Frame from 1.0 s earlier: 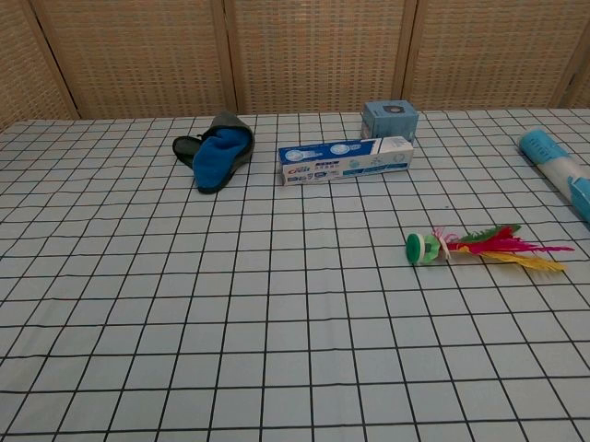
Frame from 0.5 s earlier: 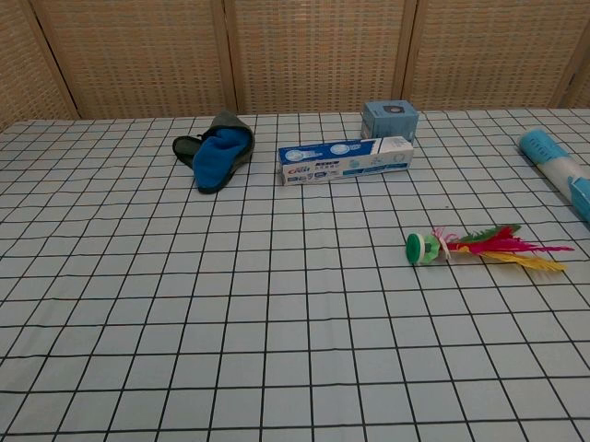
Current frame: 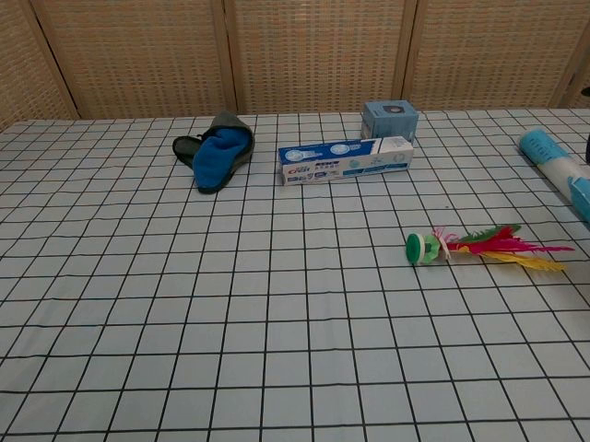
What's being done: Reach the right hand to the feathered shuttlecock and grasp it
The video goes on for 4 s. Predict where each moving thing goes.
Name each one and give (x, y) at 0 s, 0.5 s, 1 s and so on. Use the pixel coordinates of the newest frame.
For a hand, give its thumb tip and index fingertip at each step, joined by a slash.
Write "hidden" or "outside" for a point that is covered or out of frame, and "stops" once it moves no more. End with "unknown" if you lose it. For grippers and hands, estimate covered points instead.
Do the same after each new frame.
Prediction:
colorful feathered shuttlecock: (483, 248) (483, 248) (483, 248) (483, 247) (481, 243) (480, 210) (526, 134) (487, 177) (483, 192)
right robot hand: (588, 189)/(588, 163) (538, 240)/(528, 216) (529, 254)/(522, 235) (538, 250)/(539, 245) (537, 241)/(539, 237) (528, 186)/(530, 180) (528, 110)/(530, 103) (522, 156)/(524, 150) (506, 189)/(506, 183)

